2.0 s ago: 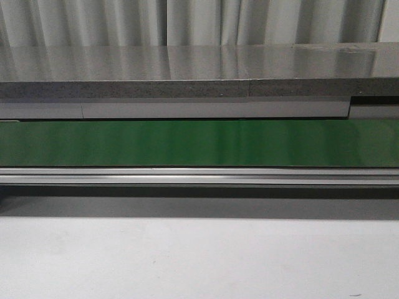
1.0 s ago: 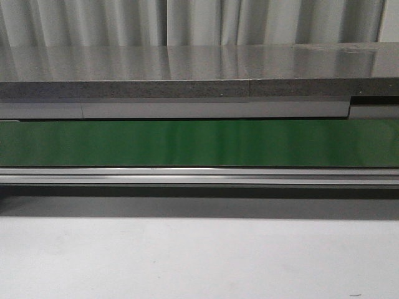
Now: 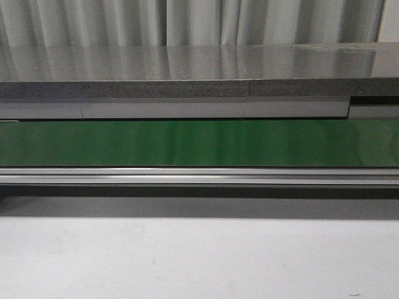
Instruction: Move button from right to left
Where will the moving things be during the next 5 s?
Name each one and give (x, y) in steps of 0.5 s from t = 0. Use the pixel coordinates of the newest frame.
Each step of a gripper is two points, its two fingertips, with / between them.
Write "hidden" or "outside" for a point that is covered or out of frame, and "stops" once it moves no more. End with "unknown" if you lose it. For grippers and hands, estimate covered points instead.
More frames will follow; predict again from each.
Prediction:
black push button with yellow cap: hidden hidden hidden hidden hidden (398, 130) (379, 130) (352, 130) (325, 130) (296, 130) (268, 130)

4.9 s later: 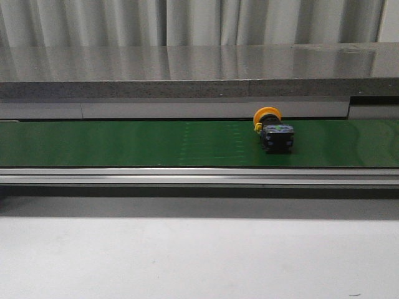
black push button with yellow cap: (274, 130) (246, 130) (219, 130) (192, 130) (167, 130) (139, 130) (112, 131) (85, 131) (60, 131) (14, 96) hidden
black robot gripper: outside outside outside outside outside outside (35, 89)/(92, 77) (45, 123)/(99, 120) (40, 138)/(80, 136) (7, 102)/(25, 99) outside

